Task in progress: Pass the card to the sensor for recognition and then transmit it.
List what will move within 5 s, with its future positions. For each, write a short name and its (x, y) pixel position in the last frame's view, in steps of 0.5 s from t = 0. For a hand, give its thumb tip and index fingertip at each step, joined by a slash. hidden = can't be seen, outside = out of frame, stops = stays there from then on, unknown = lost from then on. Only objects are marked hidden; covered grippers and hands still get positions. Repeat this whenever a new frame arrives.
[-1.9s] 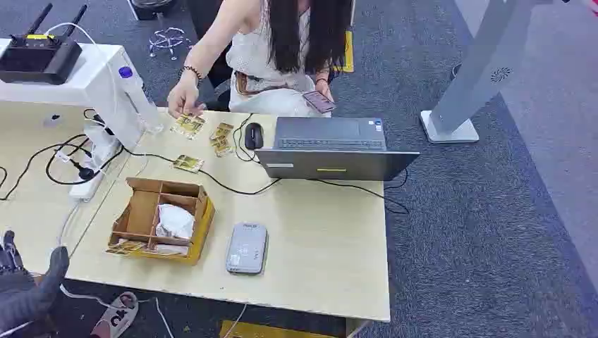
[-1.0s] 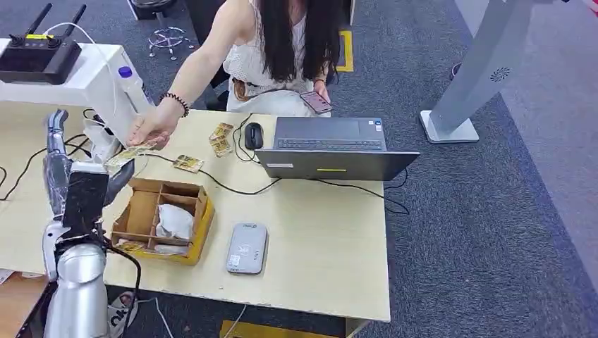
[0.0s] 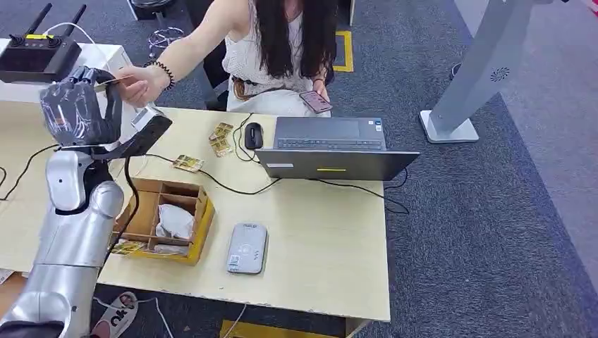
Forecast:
yellow printed card: (112, 81) (109, 83) (142, 130) (175, 176) (207, 214) (234, 215) (257, 225) (269, 247) (261, 241) (254, 236) (236, 201)
robot hand: (112, 86)/(109, 76) (110, 89)/(108, 78) (143, 135)/(141, 124) (176, 181)/(174, 169) (208, 217)/(206, 205) (237, 218)/(234, 203) (263, 230)/(259, 213) (274, 247)/(275, 234) (266, 244)/(267, 230) (259, 240)/(260, 225) (248, 204)/(248, 191)
human hand on the left: (117, 77)/(122, 85) (237, 105)/(229, 114) (231, 115)/(224, 123) (224, 125)/(220, 132) (218, 132)/(216, 139) stops
human hand on the right: (328, 102)/(317, 106) (328, 101)/(317, 105) (325, 99)/(321, 104) (323, 98)/(325, 104) (320, 97)/(328, 104) (319, 94)/(328, 104) (321, 95)/(329, 104) (322, 96)/(329, 104) (320, 95)/(328, 104) stops

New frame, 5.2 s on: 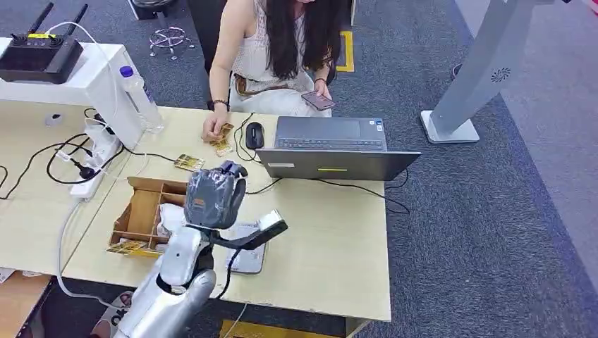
yellow printed card: (227, 179) (180, 102) (172, 67) (187, 79) (212, 137) (220, 147) stops
robot hand: (242, 182)/(242, 170) (194, 106)/(192, 92) (178, 73)/(175, 59) (182, 90)/(172, 43) (195, 146)/(182, 85) (197, 227)/(186, 174) (187, 266)/(178, 214) (183, 270)/(176, 217) (173, 274)/(170, 220) (161, 269)/(156, 218) (157, 264)/(154, 228)
human hand on the left: (217, 132)/(217, 138) (192, 126)/(194, 136) (178, 68)/(176, 78) (176, 78)/(177, 87) (210, 130)/(209, 135) (230, 137)/(218, 145) (241, 134)/(228, 150) stops
human hand on the right: (319, 94)/(328, 104) (330, 99)/(321, 105) (330, 99)/(320, 105) (330, 99)/(320, 105) (321, 96)/(324, 104) (328, 99)/(320, 105) (326, 98)/(324, 104) stops

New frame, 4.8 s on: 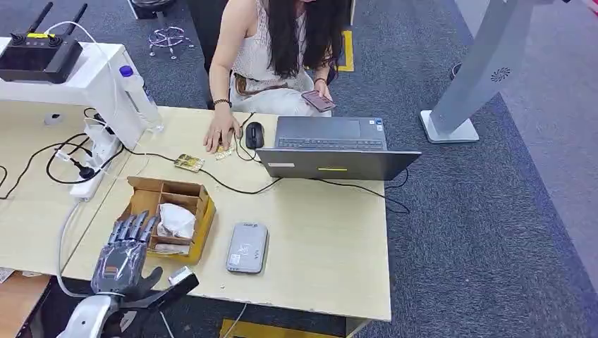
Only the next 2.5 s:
yellow printed card: hidden hidden (146, 244) (143, 242) (143, 230) (144, 219)
robot hand: (159, 270)/(153, 218) (153, 255)/(156, 242) (151, 250)/(152, 239) (148, 247)/(150, 235) (141, 233)/(145, 220) (136, 221)/(142, 207)

